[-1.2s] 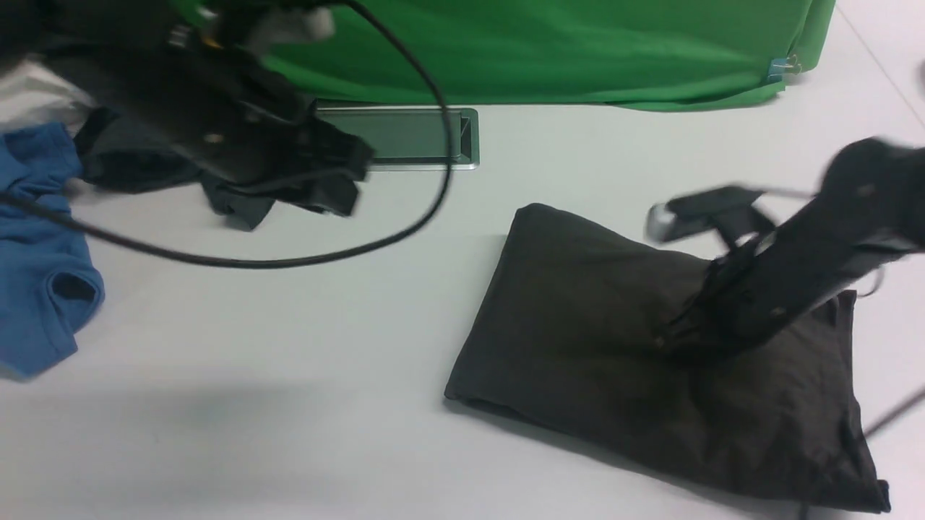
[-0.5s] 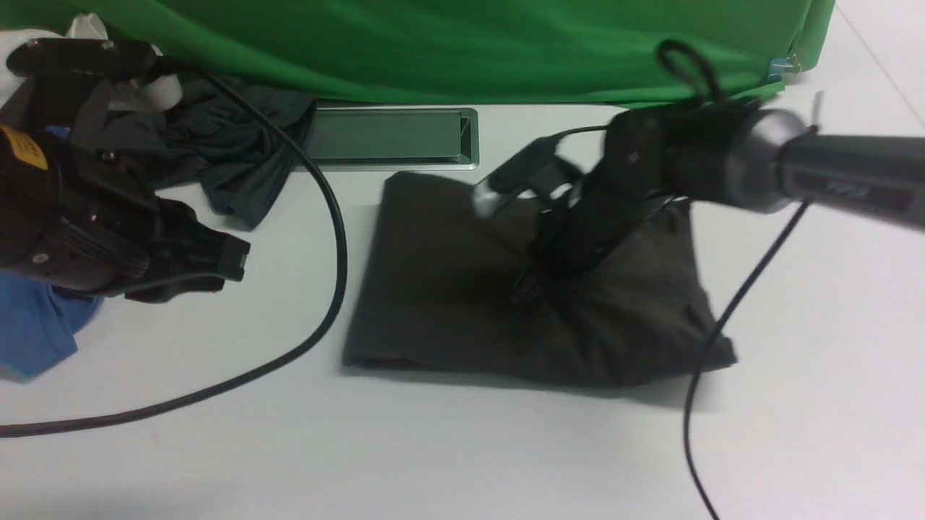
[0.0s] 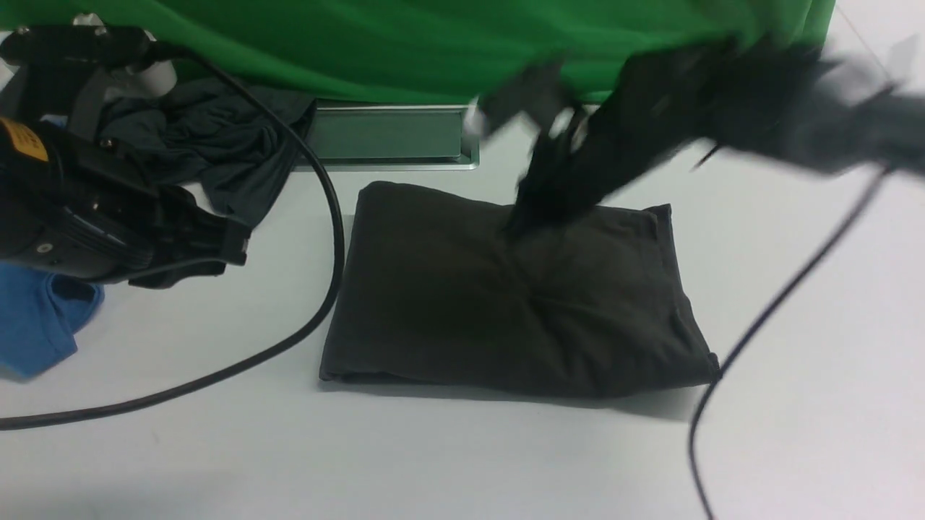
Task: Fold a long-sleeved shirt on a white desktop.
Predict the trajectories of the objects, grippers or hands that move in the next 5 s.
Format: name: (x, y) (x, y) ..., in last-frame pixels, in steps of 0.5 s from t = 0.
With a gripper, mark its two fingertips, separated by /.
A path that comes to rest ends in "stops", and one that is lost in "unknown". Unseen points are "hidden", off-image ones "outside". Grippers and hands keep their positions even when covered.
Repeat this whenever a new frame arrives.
robot's left gripper: (211, 255)/(214, 256) (188, 268)/(191, 268) (150, 257)/(153, 257) (21, 506)/(24, 508) outside outside outside (42, 451)/(45, 451) (21, 421)/(25, 421) stops
robot's right gripper: (523, 214)/(526, 212) outside (921, 210)/outside outside outside outside outside outside outside outside outside

